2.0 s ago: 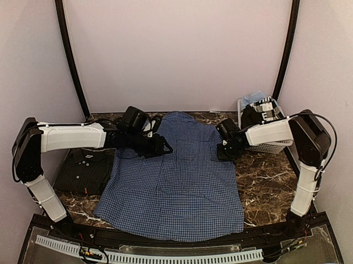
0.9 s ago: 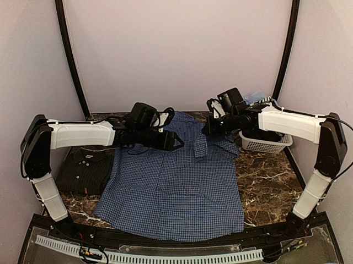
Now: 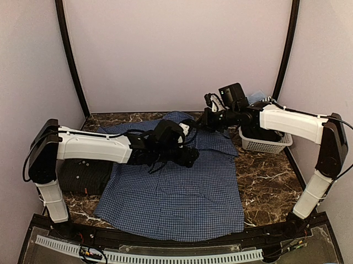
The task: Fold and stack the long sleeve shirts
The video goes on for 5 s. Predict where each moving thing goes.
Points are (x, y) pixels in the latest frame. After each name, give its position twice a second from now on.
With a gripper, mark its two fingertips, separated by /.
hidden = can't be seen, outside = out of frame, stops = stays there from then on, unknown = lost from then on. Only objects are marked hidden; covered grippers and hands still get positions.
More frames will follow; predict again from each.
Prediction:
robot's left gripper: (180, 147)/(198, 154) (182, 142)/(193, 146) (186, 142)/(186, 142) (166, 127)/(166, 127) (151, 125)/(151, 125) (151, 141)/(151, 141) (141, 149)/(141, 149) (140, 148)/(141, 148) (142, 145)/(142, 145) (143, 143)/(144, 143) (147, 127)/(147, 127)
robot's right gripper: (193, 126)/(194, 126) (192, 124)/(192, 124) (192, 126)/(193, 126) (195, 125)/(206, 129) (216, 155)/(227, 158) (217, 178)/(223, 179) (216, 169)/(221, 171) (223, 171)/(231, 173) (242, 192)/(250, 195) (243, 205)/(249, 207) (246, 202)/(246, 202)

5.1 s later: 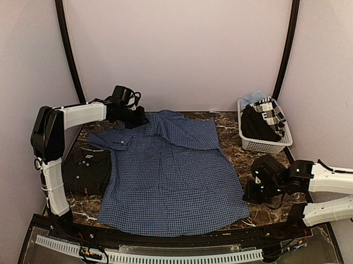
blue checked long sleeve shirt: (168, 178) (168, 177) (168, 176) (164, 173) (155, 171) stops
robot's left gripper: (147, 122)/(148, 122) (148, 114)/(148, 114) (148, 114)/(148, 114) (144, 98)/(145, 98) (127, 100)/(127, 100) (123, 97)/(123, 97) (118, 94)/(118, 94) (116, 101)/(117, 101) stops
robot's right gripper: (243, 198)/(244, 198) (244, 204)/(250, 205) (244, 207)/(245, 207) (232, 192)/(232, 192) (186, 203)/(186, 203) (177, 205)/(177, 205) (177, 210)/(177, 210) (177, 213)/(178, 212) (171, 218)/(178, 214) (179, 214)/(179, 214) (173, 221)/(173, 221)

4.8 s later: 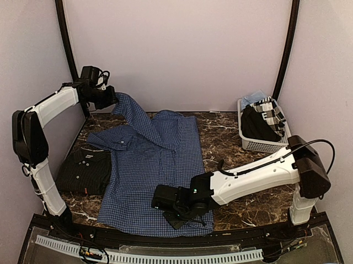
blue checked long sleeve shirt: (153, 171) (152, 172) (152, 173) (152, 175) (152, 177) stops
robot's left gripper: (117, 101)/(117, 101) (115, 102)/(116, 102) (113, 109)/(114, 108) (107, 113)/(107, 113) (119, 120)/(119, 120) (161, 150)/(161, 150) (182, 174)/(182, 174) (189, 191)/(189, 191) (188, 195)/(193, 198) (180, 180)/(190, 180) (170, 159)/(177, 157)
robot's right gripper: (174, 217)/(175, 217) (173, 224)/(173, 224) (167, 213)/(179, 206) (181, 152)/(203, 152) (192, 132)/(213, 135) (203, 122)/(225, 125) (210, 119)/(233, 123) (210, 122)/(233, 125) (211, 124)/(234, 127) (200, 139)/(219, 141) (191, 169)/(195, 169)

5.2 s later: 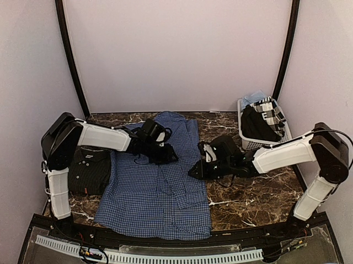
blue checked long sleeve shirt: (153, 179) (158, 175) (168, 174) (173, 174) (174, 175) (176, 175) (180, 175) stops
robot's left gripper: (171, 161)/(178, 160) (176, 159)/(183, 157) (194, 157)/(200, 155) (195, 159)/(201, 156) (184, 154)/(192, 151) (156, 152)/(164, 149) (148, 153)/(157, 150) (141, 136)/(150, 134) (143, 150)/(150, 143) (146, 144)/(150, 137) (144, 152)/(148, 145)
robot's right gripper: (189, 174)/(192, 174) (191, 183)/(194, 184) (211, 179)/(214, 179) (221, 179)/(225, 179) (206, 188)/(210, 188) (215, 194)/(218, 194) (221, 190)/(226, 191) (217, 172)/(226, 173) stops

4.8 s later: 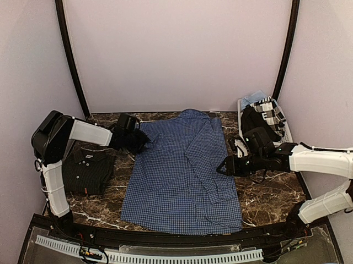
robot's left gripper: (145, 147)/(149, 140) (144, 151)/(148, 144) (145, 146)/(147, 143) (151, 142)/(151, 141) (157, 140)/(157, 140) (165, 152)/(165, 152) (161, 168)/(162, 167) stops
robot's right gripper: (217, 170)/(226, 171) (217, 170)/(226, 171) (217, 170)/(226, 171) (209, 159)/(219, 161) (188, 147)/(200, 153) (175, 151)/(184, 160) (169, 158)/(177, 166) (169, 161)/(175, 167) (168, 162)/(174, 168) (169, 163)/(176, 170) (167, 162)/(172, 167)

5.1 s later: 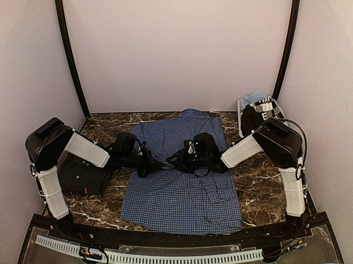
blue checked long sleeve shirt: (181, 177) (181, 176) (181, 175) (182, 174) (182, 172) (186, 171) (196, 171) (199, 171) (200, 172) (201, 173) (201, 176)
robot's left gripper: (164, 167)/(164, 166) (150, 165)/(155, 159) (117, 191)/(124, 186) (114, 211)/(121, 207) (121, 215)/(125, 213) (130, 200)/(130, 200) (168, 197)/(169, 197) (186, 206)/(186, 206) (193, 211)/(194, 211) (197, 215)/(197, 215) (199, 212)/(205, 213)
robot's right gripper: (167, 161)/(171, 166) (166, 151)/(167, 151) (164, 129)/(164, 129) (169, 105)/(170, 105) (175, 91)/(175, 91) (189, 83)/(189, 83) (220, 86)/(220, 86) (231, 84)/(231, 84) (229, 82)/(230, 82) (229, 92)/(230, 92) (226, 114)/(226, 114)

